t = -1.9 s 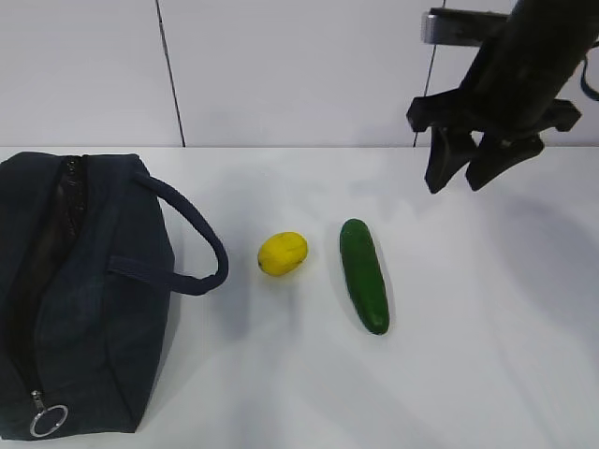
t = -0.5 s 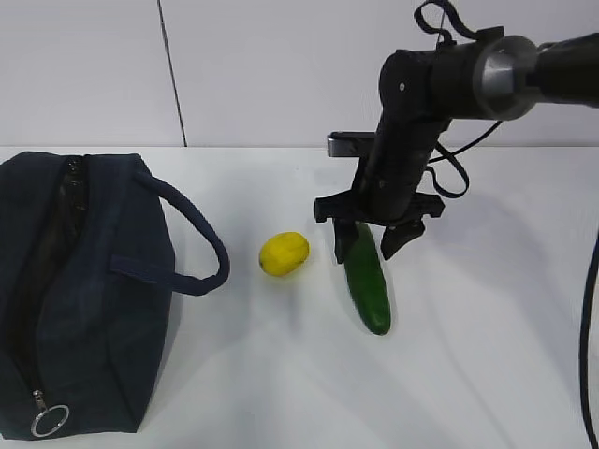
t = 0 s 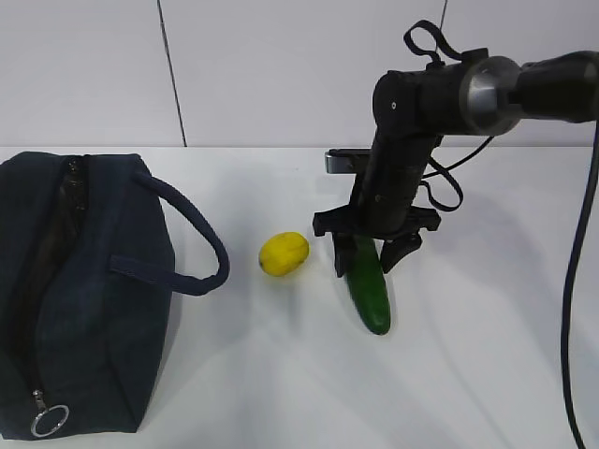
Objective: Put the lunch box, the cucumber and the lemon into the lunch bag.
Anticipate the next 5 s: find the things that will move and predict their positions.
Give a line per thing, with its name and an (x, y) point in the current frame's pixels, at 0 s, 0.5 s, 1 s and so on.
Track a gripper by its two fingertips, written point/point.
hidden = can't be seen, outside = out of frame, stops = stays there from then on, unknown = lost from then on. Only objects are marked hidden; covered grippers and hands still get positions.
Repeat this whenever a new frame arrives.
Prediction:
green cucumber: (364, 276) (366, 277) (377, 287) (354, 234) (249, 164) (127, 153) (59, 190) (81, 228) (111, 251) (108, 253) (94, 270)
robot's right gripper: (342, 270)/(381, 267) (346, 272)/(377, 269) (356, 280)/(384, 277) (347, 225)/(376, 224) (212, 135)/(242, 154) (82, 121)/(119, 145) (33, 163)/(70, 187) (50, 198)/(84, 217) (97, 231)/(131, 242) (90, 226)/(132, 241) (78, 228)/(132, 246)

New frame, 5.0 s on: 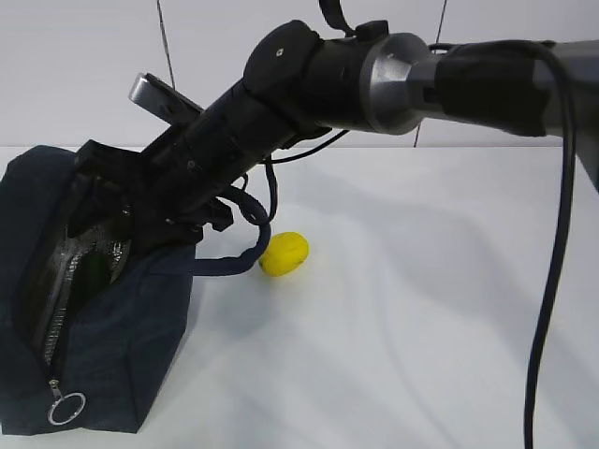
navy lunch bag: (94, 291) (93, 289) (144, 279) (194, 270) (220, 265) (220, 265) (219, 265) (217, 265) (203, 263) (151, 257) (131, 256)
yellow lemon: (283, 254) (283, 253) (303, 251) (323, 248) (333, 247) stops
robot's left gripper: outside outside outside outside (4, 225)/(24, 216) (84, 189)/(108, 178) (137, 174)/(160, 163) (177, 207)/(200, 196) (176, 228)/(177, 227) (100, 217)/(100, 216) (87, 217)/(88, 217)
robot's right gripper: (77, 226)/(131, 244) (139, 217)/(191, 215) (178, 170)/(230, 165) (97, 136)/(152, 143) (133, 42)/(188, 46) outside (269, 69)/(318, 59) (298, 77)/(344, 62) (313, 71)/(360, 53) (307, 98)/(351, 80) (325, 134)/(367, 122)

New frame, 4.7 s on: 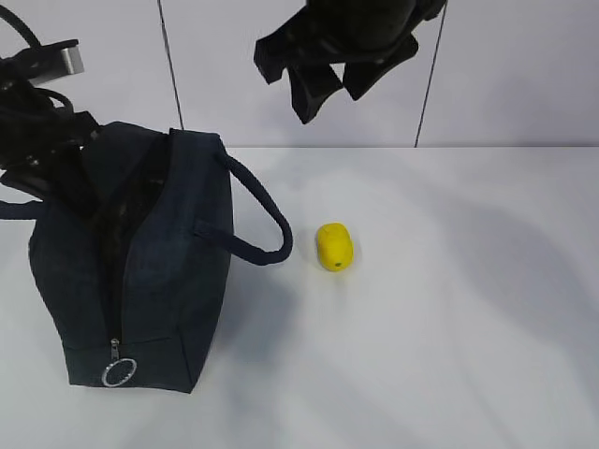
yellow lemon: (333, 247) (333, 247) (333, 247) (333, 247) (333, 247) (333, 247) (334, 247) (336, 247) (337, 243) (339, 216) (311, 166)
robot's left gripper: (95, 214)/(95, 214) (87, 217)/(87, 217) (87, 217)/(87, 217) (86, 217)/(86, 217) (84, 217)/(85, 217) (83, 218)/(83, 218) (82, 218)/(83, 218) (82, 218)/(83, 218) (82, 218)/(82, 218) (80, 218)/(84, 218) (69, 218)/(95, 216)
robot's right gripper: (305, 113)/(347, 95) (331, 150)/(372, 142) (318, 192)/(357, 186) (308, 214)/(357, 208) (313, 226)/(359, 222) (308, 232)/(353, 228) (308, 245)/(353, 241) (316, 243)/(352, 238) (322, 249)/(352, 245) (323, 217)/(352, 213) (298, 173)/(329, 173)

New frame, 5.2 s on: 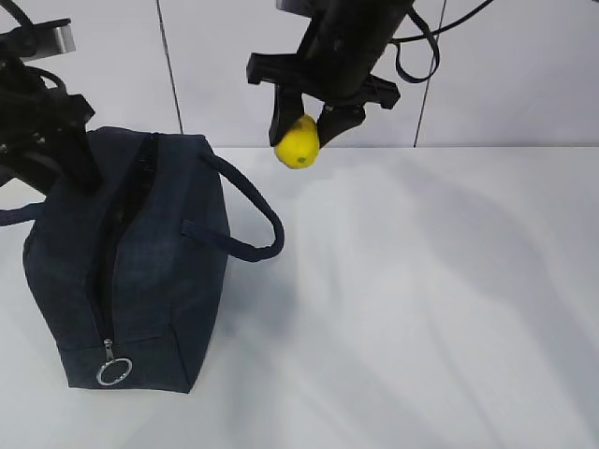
yellow lemon: (297, 141) (220, 124) (155, 154) (131, 174) (130, 206) (131, 236) hidden hidden hidden hidden hidden
robot's left gripper: (70, 192)/(100, 189) (48, 164)/(81, 160) (3, 162)/(37, 155) (3, 162)/(38, 155) (5, 161)/(39, 155) (5, 161)/(39, 155) (6, 147)/(37, 139) outside outside outside (32, 183)/(64, 173)
robot's right gripper: (275, 135)/(307, 140) (194, 117)/(231, 130) (129, 151)/(171, 164) (105, 161)/(144, 178) (113, 168)/(170, 187) (100, 151)/(164, 170) (99, 78)/(157, 90) (145, 64)/(207, 74) (249, 121)/(301, 96) (311, 255)/(352, 218) (310, 253)/(354, 218)

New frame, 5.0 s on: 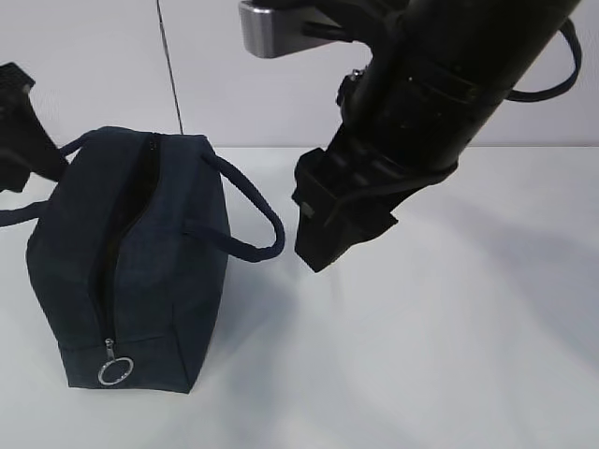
navy lunch bag: (129, 258) (129, 258) (133, 257) (152, 253) (190, 236) (228, 209) (256, 212) (260, 217) (219, 224) (197, 225) (196, 224)
pale green lunch box: hidden hidden hidden hidden (190, 252) (239, 232) (270, 232) (270, 228) hidden hidden hidden
robot's left gripper: (32, 183)/(64, 173) (64, 166)/(94, 155) (97, 203)/(125, 193) (117, 202)/(118, 202) (181, 160)/(181, 160) (225, 119)/(225, 119) (274, 110)/(274, 109) (246, 161)/(246, 161) (172, 205)/(172, 205) (157, 211)/(173, 207) (162, 207)/(191, 197)
robot's right gripper: (310, 253)/(354, 218) (326, 247)/(367, 210) (361, 224)/(402, 186) (429, 248)/(468, 211) (457, 261)/(497, 226) (462, 256)/(501, 220) (471, 242)/(511, 205) stops

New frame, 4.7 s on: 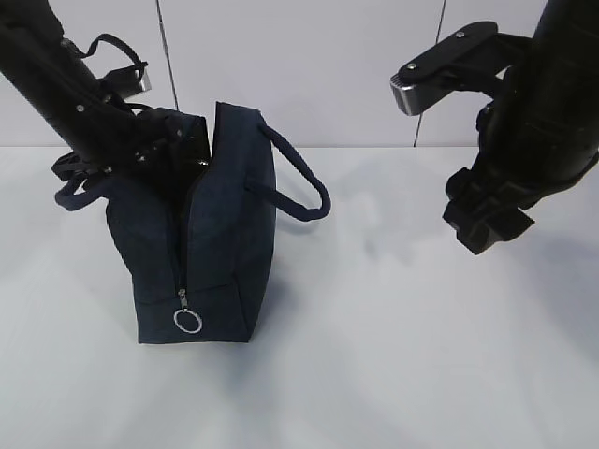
robot's left gripper: (158, 213)/(185, 204) (162, 188)/(195, 176) (151, 155)/(191, 141) (106, 95)/(149, 85) (61, 38)/(99, 29) outside/(21, 94) outside outside outside stops
robot's right gripper: (473, 239)/(513, 202) (473, 239)/(513, 202) (462, 247)/(503, 212) (438, 232)/(484, 202) (423, 222)/(459, 203) (338, 279)/(366, 245) (262, 342)/(290, 309) (213, 372)/(237, 337) (192, 369)/(215, 338) (187, 352)/(210, 324) (180, 348)/(202, 320)

